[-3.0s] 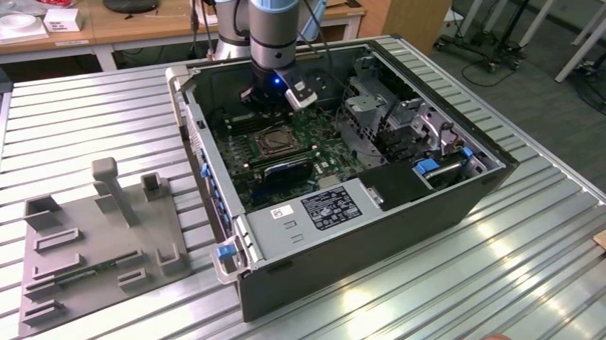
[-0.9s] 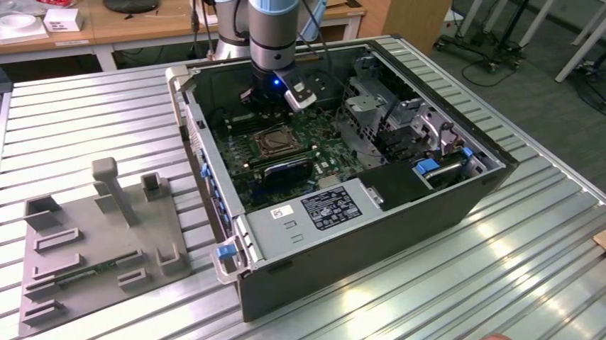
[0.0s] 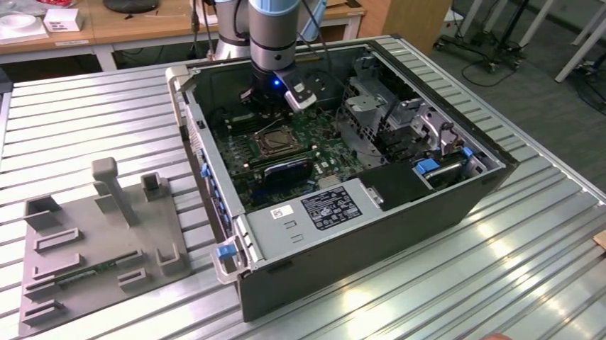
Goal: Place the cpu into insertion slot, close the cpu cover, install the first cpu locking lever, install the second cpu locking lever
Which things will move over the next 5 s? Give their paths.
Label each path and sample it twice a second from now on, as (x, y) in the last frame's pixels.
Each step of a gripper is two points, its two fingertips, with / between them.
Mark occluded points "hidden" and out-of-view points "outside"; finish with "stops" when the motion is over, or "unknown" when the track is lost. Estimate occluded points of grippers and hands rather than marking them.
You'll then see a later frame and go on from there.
gripper: (272, 125)/(272, 125) (272, 123)/(272, 123) (272, 121)/(272, 121) (272, 122)/(272, 122) (271, 122)/(271, 122) (271, 120)/(270, 120) (271, 117)/(270, 117) (270, 116)/(270, 116) stops

